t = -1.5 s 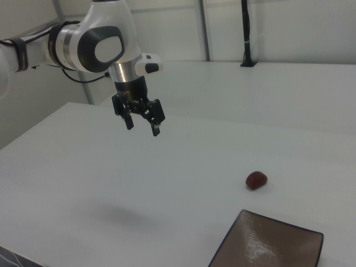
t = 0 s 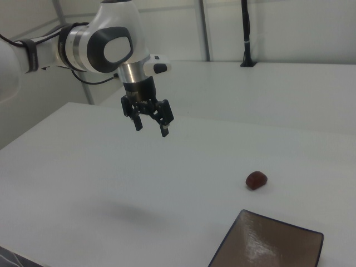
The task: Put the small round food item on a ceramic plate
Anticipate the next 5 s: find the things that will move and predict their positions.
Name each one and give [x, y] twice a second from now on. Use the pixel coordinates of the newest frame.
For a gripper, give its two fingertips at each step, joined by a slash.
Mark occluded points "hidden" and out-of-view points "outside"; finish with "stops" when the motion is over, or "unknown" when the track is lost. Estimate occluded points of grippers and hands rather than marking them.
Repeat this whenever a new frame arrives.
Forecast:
small dark red food item: [256, 180] [256, 180] [256, 180] [256, 180] [256, 180] [256, 180] [256, 180] [253, 177] [246, 170] [245, 180] [252, 216]
gripper: [165, 135]/[142, 130] [174, 130]/[150, 126] [196, 131]/[174, 125] [226, 145]/[207, 136] [247, 158]/[230, 145] [263, 178]/[248, 163] [263, 185]/[248, 171] [260, 182]/[255, 178] [257, 175]/[252, 172] [239, 174]/[233, 171] [234, 217]/[226, 214]

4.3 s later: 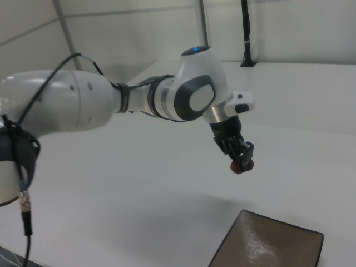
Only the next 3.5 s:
small dark red food item: [242, 165] [249, 201] [256, 237] [260, 256] stops
gripper: [247, 169]/[242, 167] [230, 199]/[222, 197] [252, 237]/[243, 233] [266, 242]/[237, 229] [247, 204]/[219, 191] [179, 132]/[156, 123] [159, 137]/[136, 133] [161, 137]/[137, 132]

